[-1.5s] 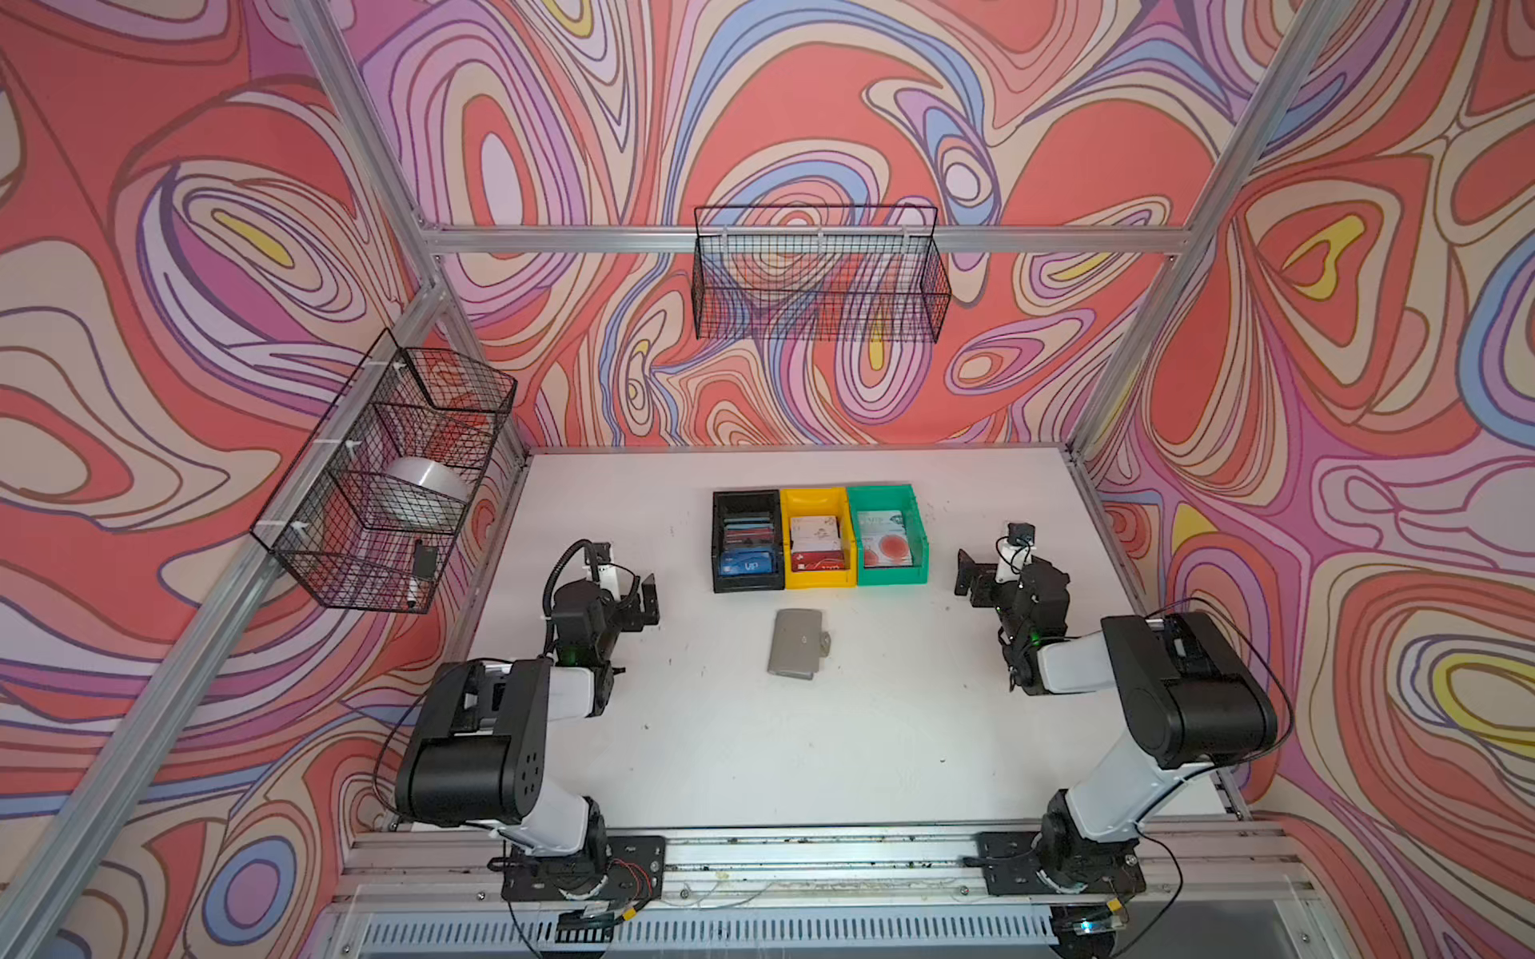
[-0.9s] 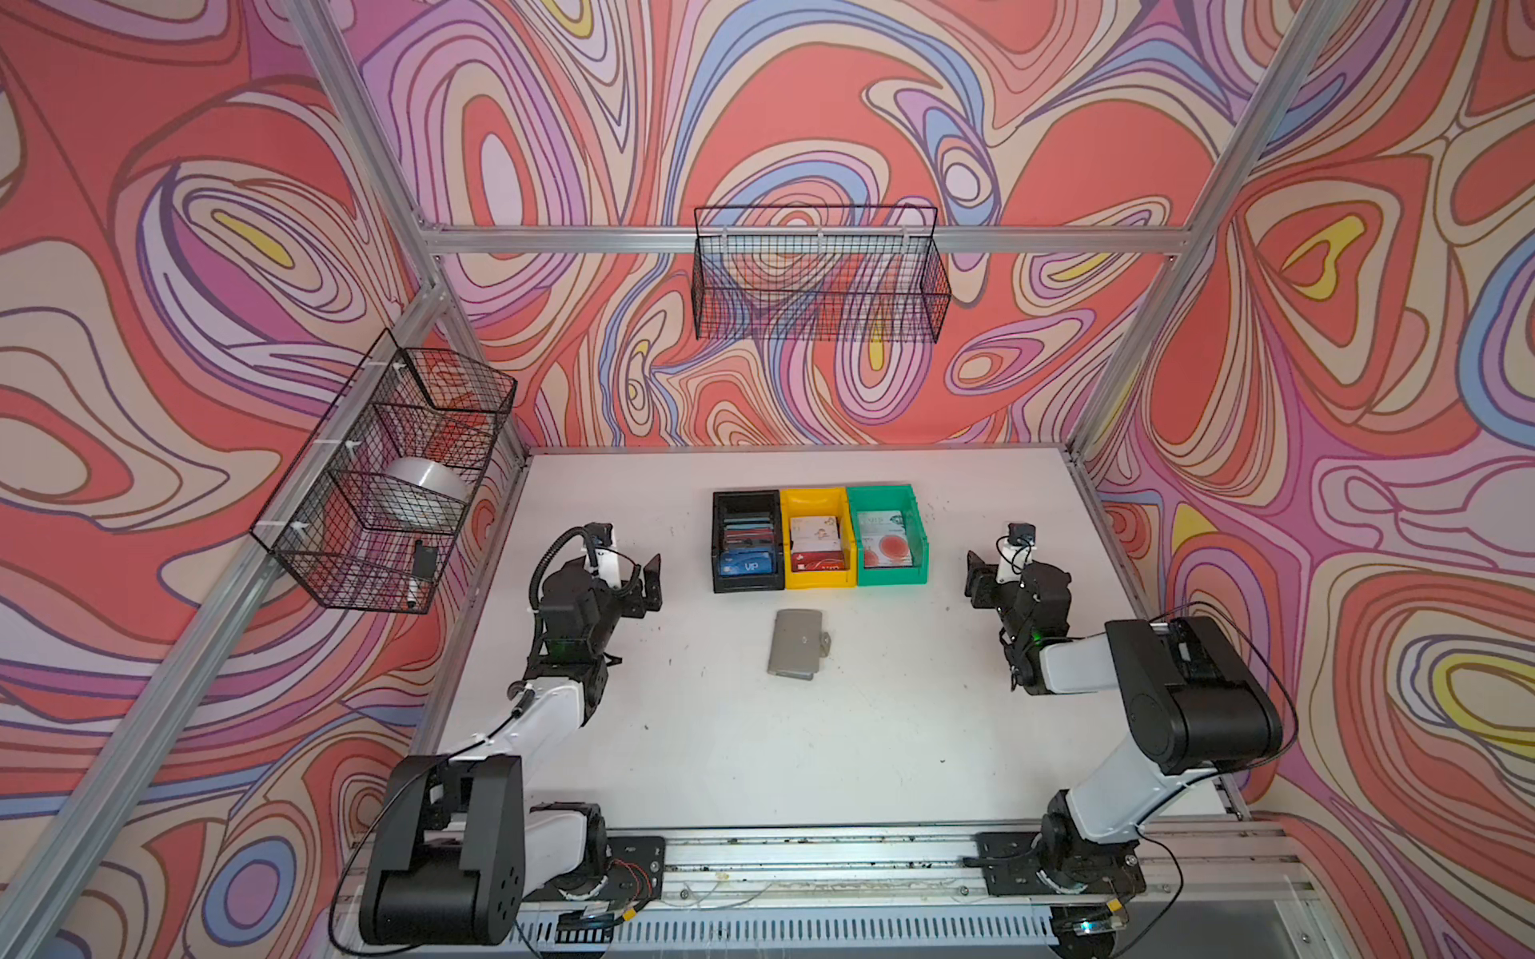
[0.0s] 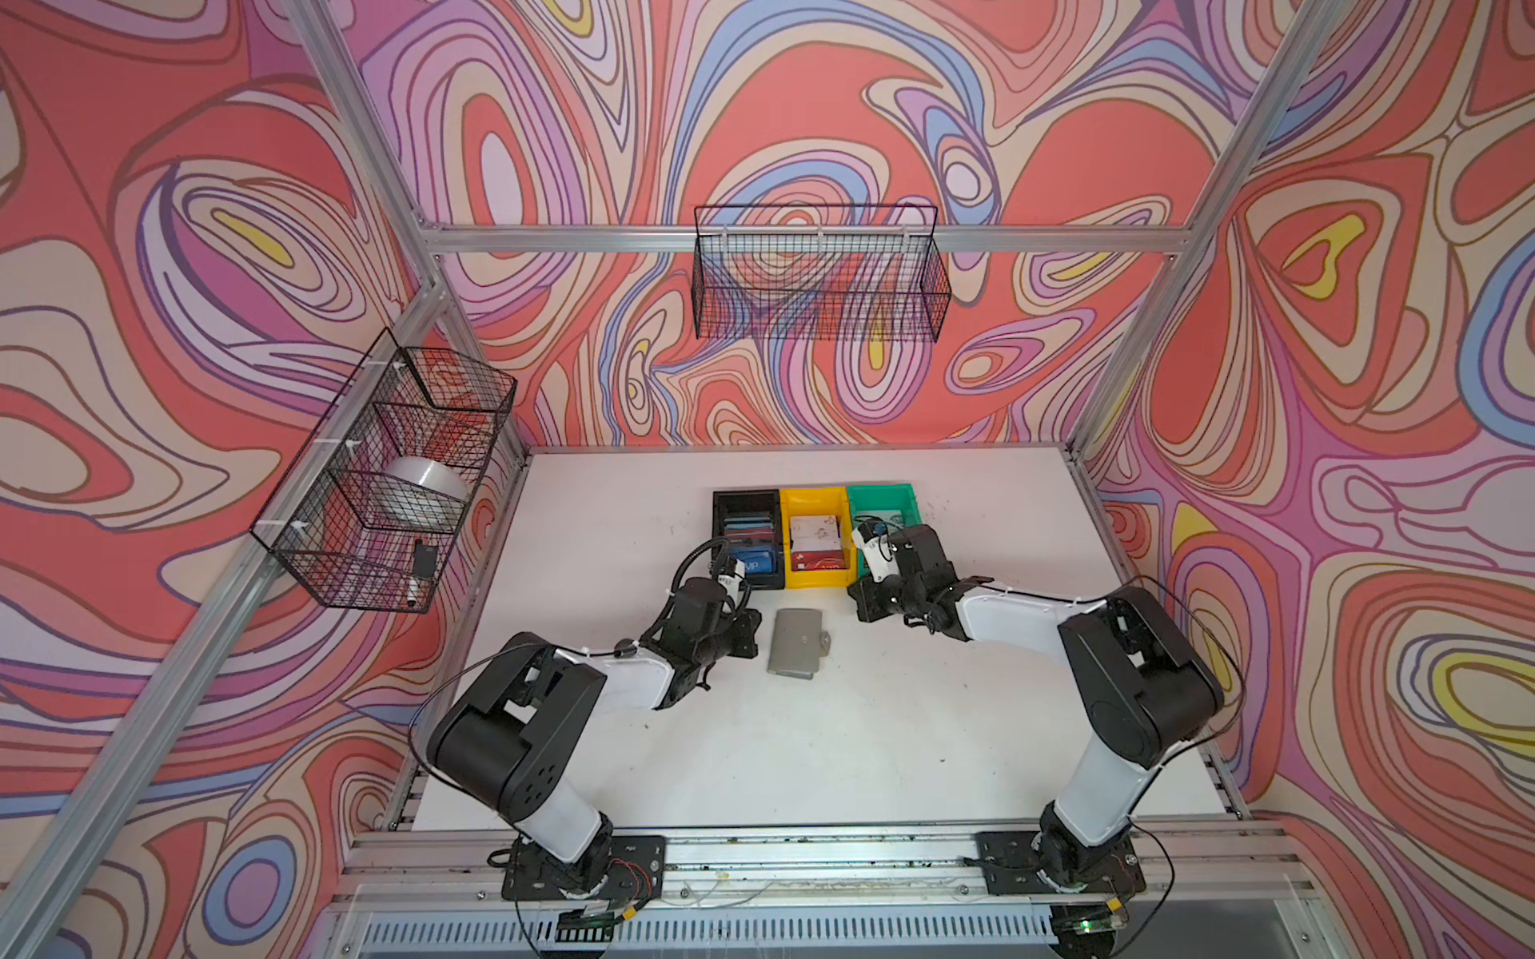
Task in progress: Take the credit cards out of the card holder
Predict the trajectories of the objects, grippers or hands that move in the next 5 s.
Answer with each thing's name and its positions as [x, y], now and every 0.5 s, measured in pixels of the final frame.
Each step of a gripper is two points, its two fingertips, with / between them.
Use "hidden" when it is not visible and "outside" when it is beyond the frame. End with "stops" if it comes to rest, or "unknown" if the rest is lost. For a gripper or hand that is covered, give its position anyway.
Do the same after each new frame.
robot's left gripper: [762, 618]/[762, 618] [784, 633]/[784, 633] [778, 638]/[778, 638] [775, 643]/[775, 643] [775, 643]/[775, 643] [775, 642]/[775, 642] [772, 646]/[772, 646] [744, 668]/[744, 668] [744, 652]/[744, 652] [753, 626]/[753, 626] [753, 640]/[753, 640]
robot's right gripper: [848, 591]/[849, 591] [827, 613]/[827, 613] [835, 622]/[835, 621] [832, 620]/[833, 620] [833, 628]/[833, 628] [822, 622]/[823, 622] [783, 621]/[784, 621] [767, 633]/[767, 633] [767, 634]/[768, 634] [782, 633]/[783, 633] [808, 652]/[809, 652]

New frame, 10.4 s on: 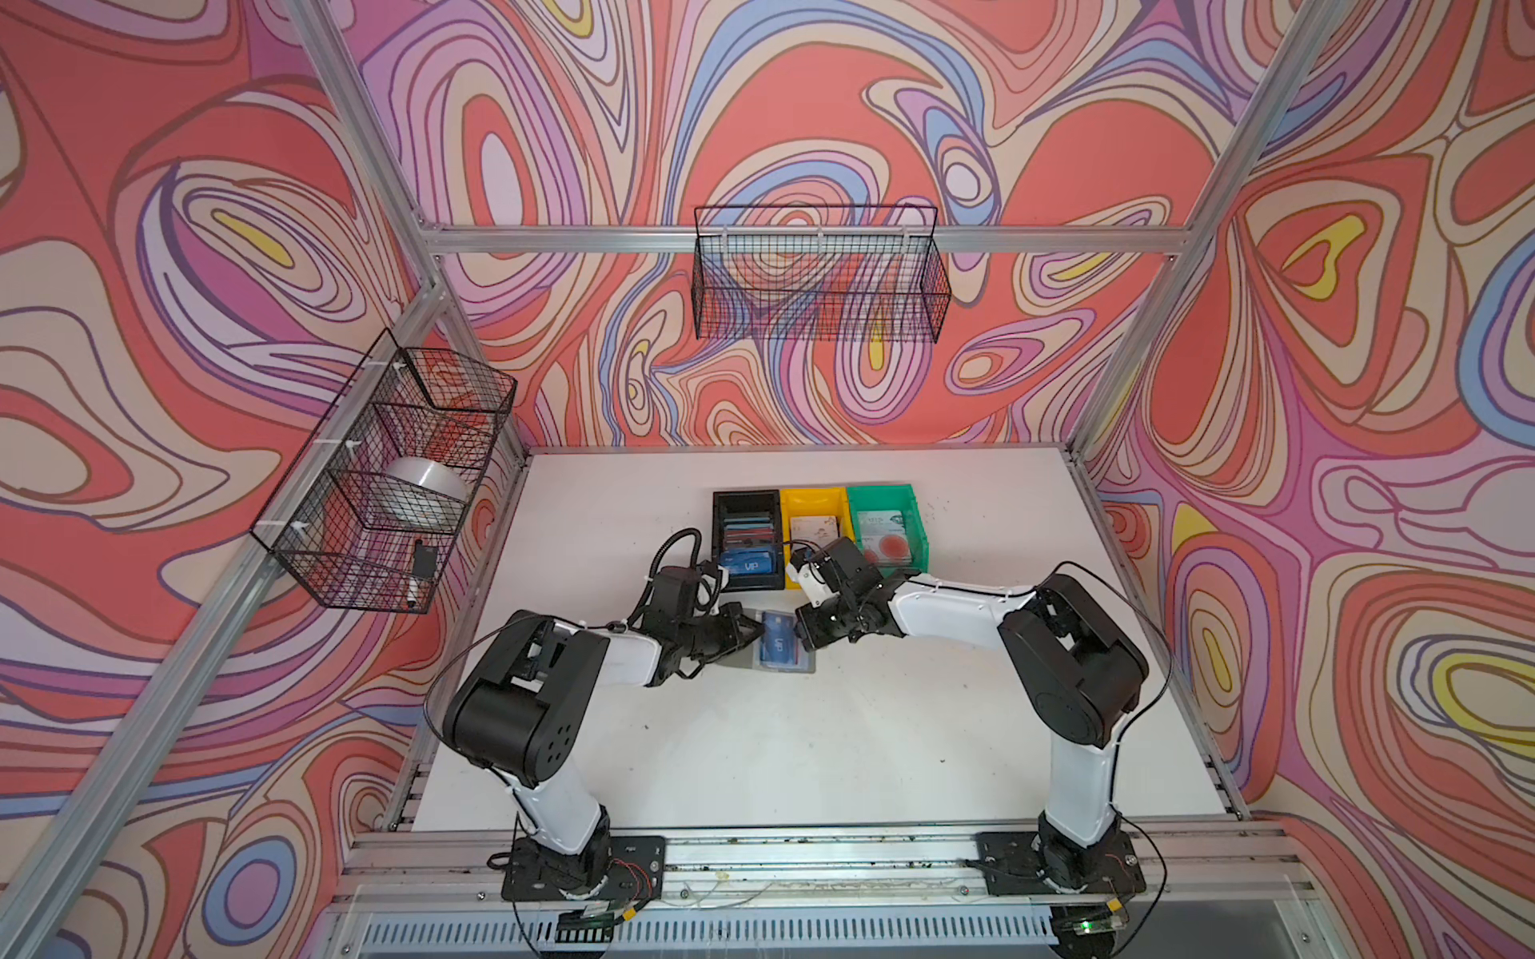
blue credit card: [777, 638] [765, 641] [759, 644] [754, 651] stops
robot's left gripper: [763, 630]/[763, 630] [749, 632]/[749, 632] [744, 637]/[744, 637] [736, 644]/[736, 644] [743, 648]/[743, 648] [730, 655]/[730, 655] [717, 671]/[717, 671] [721, 664]/[732, 659] [732, 669]/[742, 663] [740, 666]/[745, 663] [744, 661]/[744, 661]

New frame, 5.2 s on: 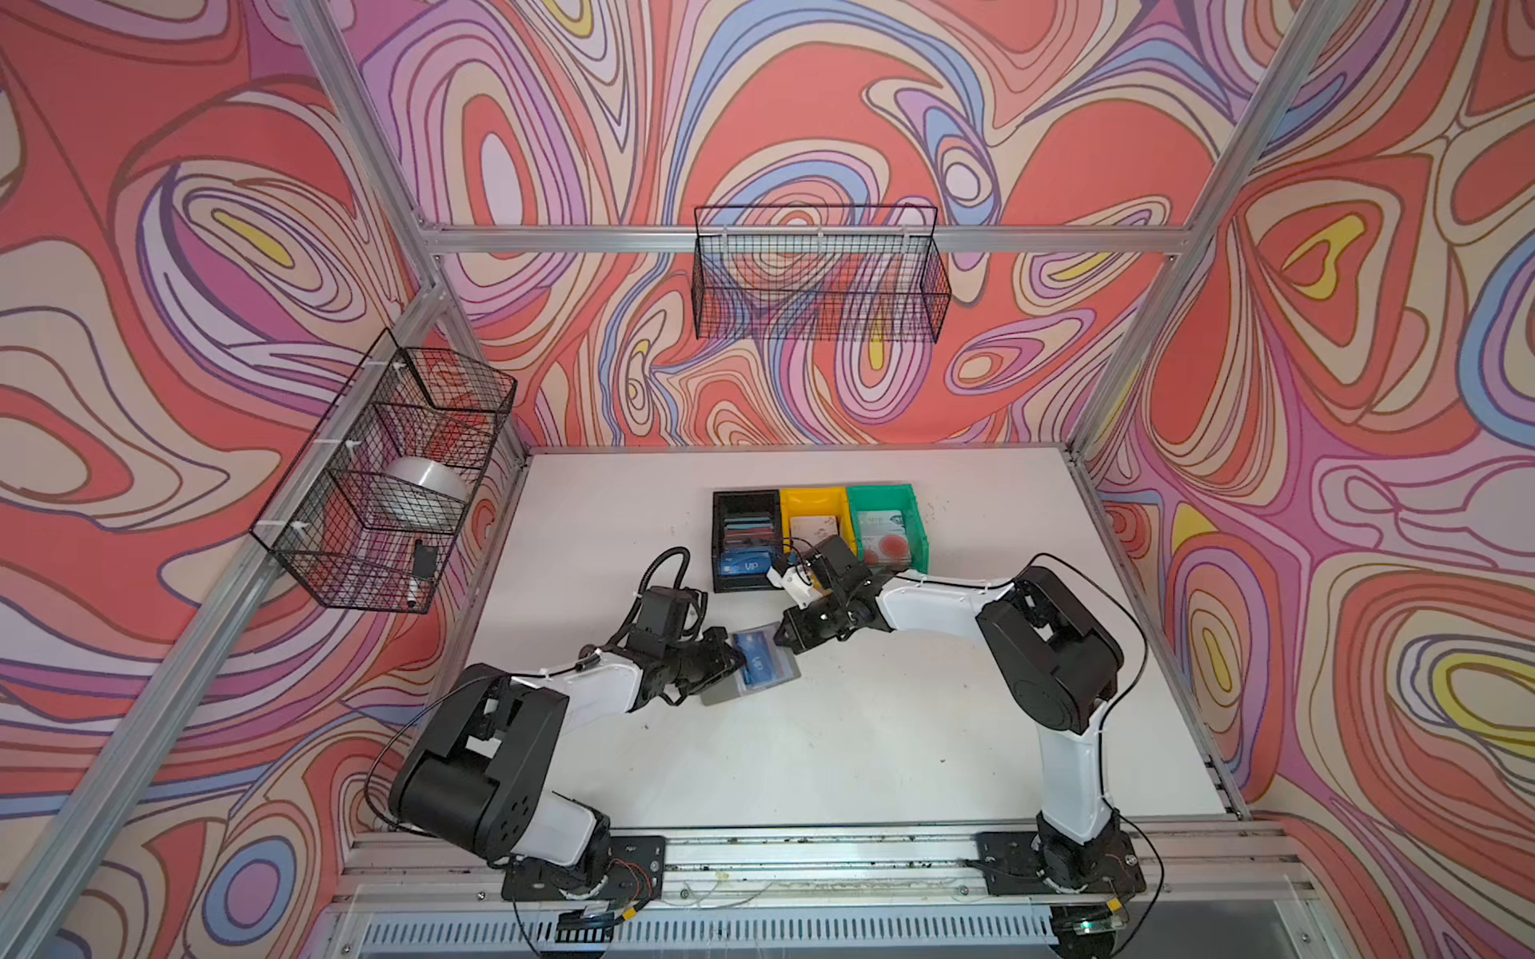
blue credit card: [756, 659] [744, 664] [712, 671] [712, 647] [725, 633] [736, 620] [740, 609] [741, 604] [741, 593] [743, 549] [755, 560]
robot's left gripper: [743, 661]/[743, 661] [732, 666]/[732, 666] [704, 673]/[704, 673] [705, 649]/[705, 649] [718, 634]/[718, 634] [729, 617]/[729, 617] [730, 612]/[730, 612] [731, 608]/[731, 608] [729, 615]/[733, 611] [717, 617]/[729, 609] [716, 631]/[727, 621]
robot's right gripper: [776, 641]/[776, 641] [776, 641]/[776, 641] [777, 643]/[778, 642] [761, 619]/[761, 619] [768, 598]/[770, 598] [765, 600]/[768, 602] [750, 595]/[753, 597] [744, 594]/[745, 595] [744, 593]/[744, 593] [751, 541]/[752, 541] [762, 559]/[762, 558]

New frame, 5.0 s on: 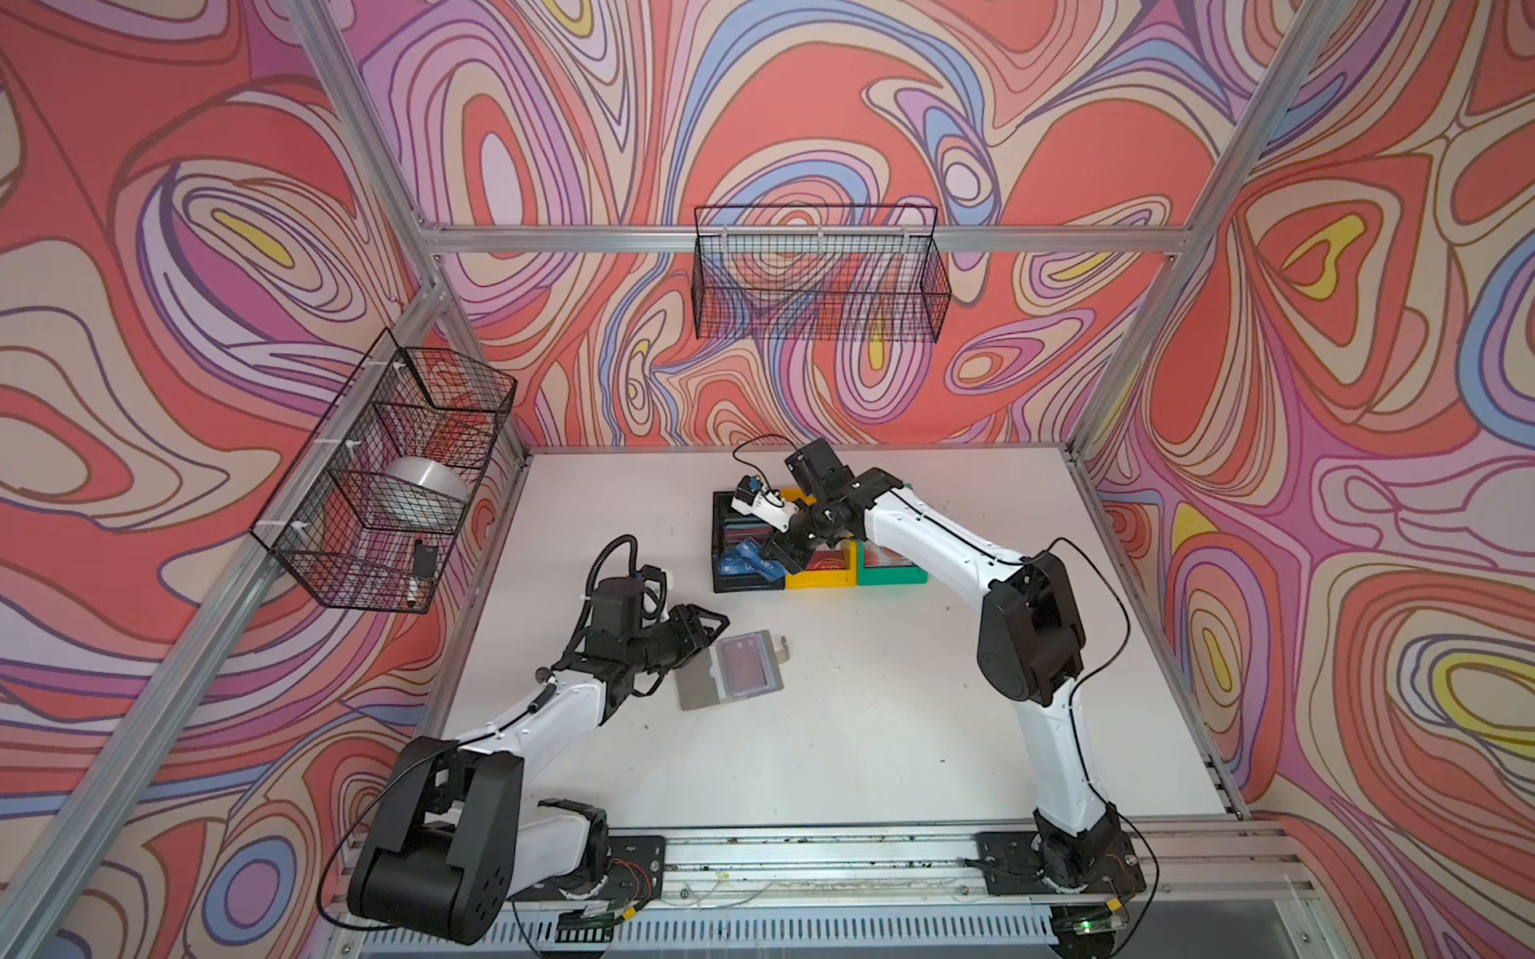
robot's left gripper: [715, 631]/[727, 621] [711, 627]/[723, 617] [708, 626]/[721, 616] [710, 628]/[722, 619] [706, 624]/[719, 614] [701, 629]/[714, 619] [701, 635]/[714, 625] [700, 645]/[713, 636] [705, 656]/[705, 656] [699, 670]/[699, 670] [697, 681]/[697, 681]
robot's right gripper: [761, 555]/[762, 555] [758, 537]/[758, 536] [750, 556]/[750, 555] [750, 564]/[750, 563] [750, 567]/[750, 565] [751, 568]/[751, 555] [747, 546]/[748, 526] [755, 542]/[758, 532] [770, 609]/[770, 608] [763, 641]/[764, 640] [762, 654]/[763, 654]

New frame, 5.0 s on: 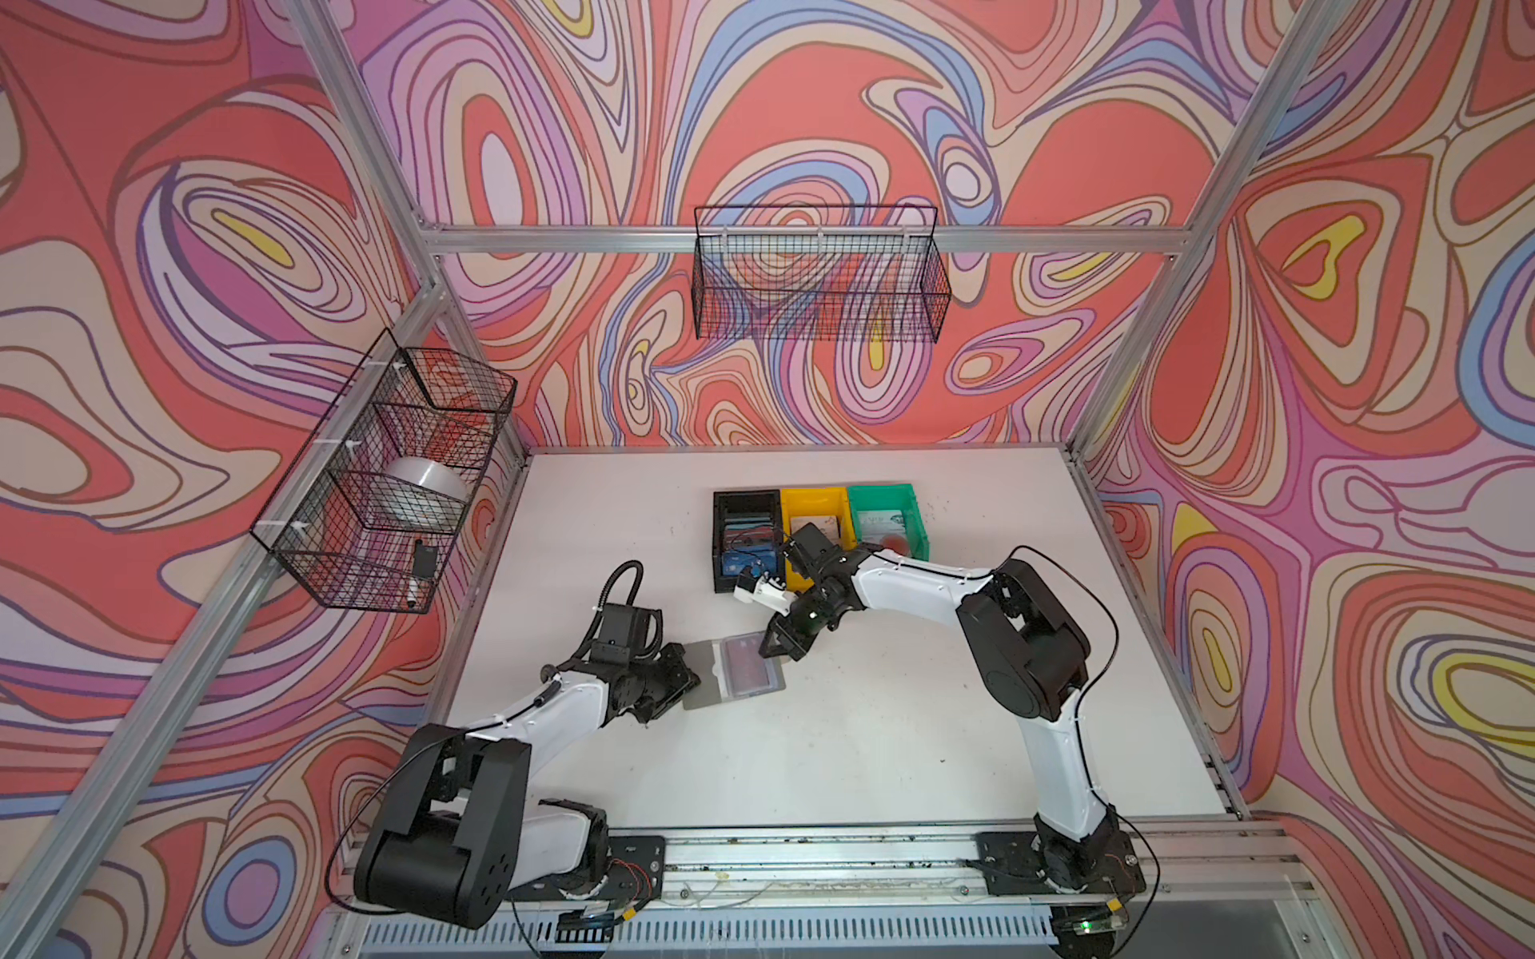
robot's left gripper: [697, 681]/[697, 681] [703, 673]/[703, 673] [710, 666]/[710, 666] [719, 663]/[719, 663] [722, 646]/[722, 646] [734, 655]/[734, 655] [737, 653]/[737, 653] [734, 655]/[734, 655] [730, 637]/[730, 637] [736, 635]/[737, 634] [750, 639]/[752, 637]

